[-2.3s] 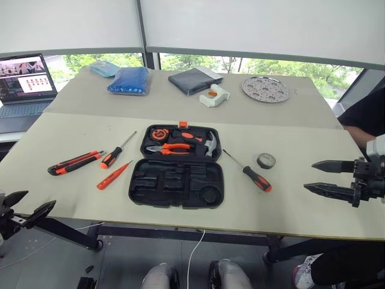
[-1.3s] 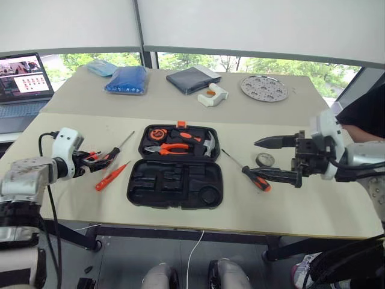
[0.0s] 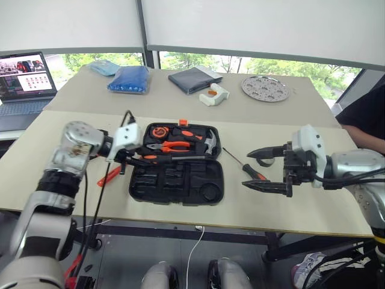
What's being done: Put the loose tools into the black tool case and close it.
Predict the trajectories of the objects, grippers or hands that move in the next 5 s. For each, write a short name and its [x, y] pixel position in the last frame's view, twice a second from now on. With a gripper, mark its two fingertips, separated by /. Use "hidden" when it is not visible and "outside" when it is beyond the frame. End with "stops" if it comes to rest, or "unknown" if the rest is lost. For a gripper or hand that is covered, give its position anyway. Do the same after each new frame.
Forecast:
black and orange screwdriver: [251, 174] [251, 174] [251, 174] [251, 174] [251, 174] [251, 174] [251, 174] [251, 173] [251, 173] [248, 145] [192, 165]
left gripper: [155, 152]/[153, 164] [159, 156]/[157, 167] [164, 152]/[163, 166] [169, 152]/[168, 164] [170, 158]/[168, 162] [172, 161]/[170, 164] [172, 159]/[170, 165] [170, 157]/[171, 174] [169, 156]/[172, 182] [148, 156]/[153, 182] [143, 156]/[148, 182]
right gripper: [247, 155]/[242, 183] [246, 155]/[240, 183] [245, 153]/[239, 181] [245, 151]/[238, 179] [246, 153]/[239, 181] [248, 155]/[241, 182] [250, 157]/[242, 182] [255, 164]/[244, 181] [259, 171]/[246, 181] [260, 149]/[251, 157] [199, 160]/[198, 169]

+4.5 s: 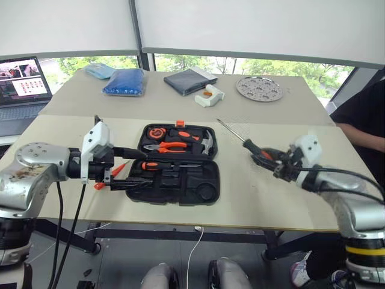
black and orange screwdriver: [248, 145] [192, 165] [190, 170] [188, 173] stops
orange voltage tester pen: [112, 176] [112, 176] [112, 176] [112, 176] [112, 176] [112, 176] [112, 176] [112, 176] [110, 170] [136, 171] [154, 173]
left gripper: [148, 156]/[153, 182] [143, 156]/[148, 182] [145, 154]/[150, 179] [146, 151]/[152, 177] [146, 153]/[151, 178] [143, 155]/[149, 179] [96, 169]/[110, 187] [81, 173]/[99, 187] [102, 166]/[111, 174] [131, 168]/[132, 175] [149, 169]/[147, 177]
right gripper: [260, 149]/[251, 157] [199, 160]/[198, 169] [197, 165]/[196, 175] [192, 157]/[188, 177] [185, 167]/[183, 170] [183, 168]/[182, 172] [197, 161]/[194, 180] [204, 158]/[200, 187] [209, 161]/[202, 190] [216, 163]/[209, 192] [220, 164]/[212, 192]

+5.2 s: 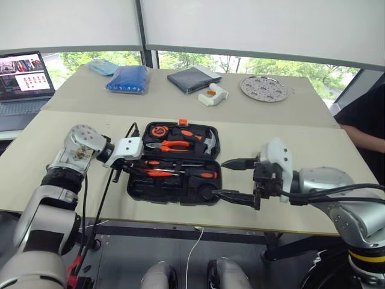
orange and black utility knife: [75, 163] [75, 163] [75, 163] [75, 163] [75, 163] [75, 163] [74, 163] [72, 163] [71, 163] [83, 164] [86, 173]
left gripper: [150, 168]/[148, 176] [155, 171]/[153, 179] [156, 167]/[153, 179] [161, 171]/[159, 176] [133, 176]/[138, 182] [87, 181]/[103, 194] [70, 174]/[87, 189] [76, 152]/[90, 170] [77, 157]/[82, 164] [88, 155]/[93, 163] [85, 163]/[90, 177]
right gripper: [221, 164]/[212, 192] [221, 164]/[212, 191] [221, 165]/[212, 192] [221, 166]/[211, 192] [215, 164]/[208, 190] [207, 161]/[202, 188] [205, 160]/[201, 187] [213, 163]/[206, 190] [220, 161]/[211, 188] [213, 163]/[206, 191] [211, 165]/[204, 193]

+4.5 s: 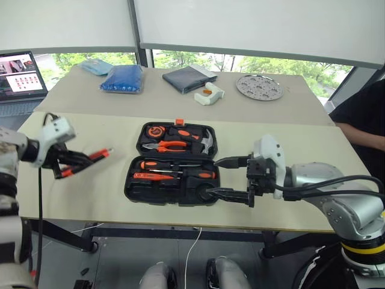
orange and black utility knife: [83, 164] [86, 173] [90, 183] [92, 177] [156, 169] [166, 183] [163, 189] stops
left gripper: [88, 155]/[93, 163] [85, 163]/[90, 177] [82, 170]/[86, 192] [85, 174]/[88, 186] [148, 163]/[145, 181] [159, 177]/[155, 189] [157, 179]/[152, 194] [163, 169]/[155, 189] [163, 185]/[161, 189] [165, 178]/[164, 186] [172, 138]/[175, 164]
right gripper: [213, 163]/[206, 191] [211, 165]/[204, 193] [209, 166]/[202, 194] [210, 167]/[203, 195] [213, 171]/[206, 200] [214, 172]/[205, 201] [213, 172]/[204, 200] [213, 171]/[204, 199] [214, 171]/[205, 199] [224, 168]/[214, 195] [264, 158]/[250, 175]

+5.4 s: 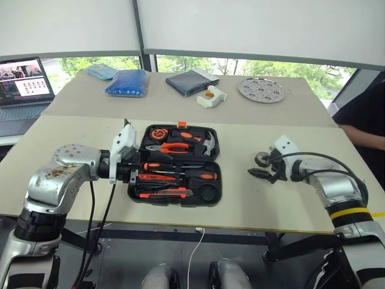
black and orange screwdriver: [167, 165] [167, 165] [167, 165] [167, 165] [167, 165] [173, 167] [183, 172] [185, 174] [183, 175] [185, 171] [188, 164]
black and orange screwdriver: [188, 173] [188, 173] [188, 173] [188, 173] [188, 173] [197, 174] [208, 180] [209, 182] [207, 183] [209, 178] [211, 172]
orange voltage tester pen: [158, 177] [158, 177] [158, 177] [158, 177] [158, 177] [165, 178] [175, 185] [176, 187] [174, 189] [176, 183] [179, 176]
orange and black utility knife: [164, 192] [164, 192] [164, 192] [164, 192] [164, 192] [172, 193] [183, 200] [184, 202] [182, 205] [184, 199] [187, 190]
roll of black tape: [263, 160] [239, 165] [217, 184] [210, 192] [209, 193] [218, 192] [230, 200] [231, 202] [230, 204] [230, 198] [232, 191]
black tool case: [177, 166] [177, 166] [177, 166] [177, 166] [177, 166] [184, 167] [195, 172] [196, 173] [195, 175] [197, 167] [200, 157]
left gripper: [173, 158]/[170, 184] [169, 165]/[165, 195] [170, 169]/[165, 199] [170, 169]/[166, 199] [134, 162]/[137, 176] [139, 164]/[140, 169] [150, 169]/[150, 173] [143, 168]/[146, 175] [160, 146]/[160, 151] [164, 135]/[164, 140] [163, 128]/[163, 133]
right gripper: [262, 158]/[247, 171] [237, 165]/[231, 172] [213, 186]/[209, 193] [205, 189]/[202, 205] [229, 171]/[225, 179] [232, 172]/[231, 176] [242, 182]/[241, 185] [251, 177]/[247, 183] [247, 151]/[233, 158] [246, 140]/[234, 146] [247, 134]/[240, 139]

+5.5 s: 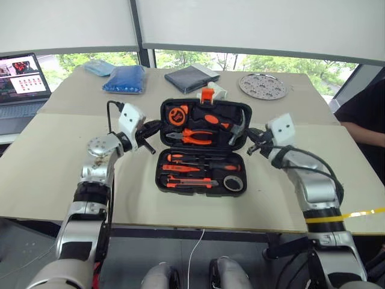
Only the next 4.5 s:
black tool case: [203, 148] [206, 157] [208, 168] [211, 172] [216, 170] stops
left gripper: [161, 122]/[162, 126] [165, 129]/[165, 132] [168, 133]/[168, 135] [178, 141]/[178, 144] [186, 155]/[186, 157] [217, 157]/[216, 159] [216, 160]/[215, 162] [218, 160]/[217, 162] stops
right gripper: [248, 128]/[246, 131] [245, 159]/[244, 162] [239, 193]/[238, 196] [236, 195]/[236, 198] [250, 178]/[249, 180] [247, 188]/[246, 191] [242, 185]/[241, 188] [241, 180]/[240, 183] [240, 176]/[238, 178] [245, 185]/[244, 187]

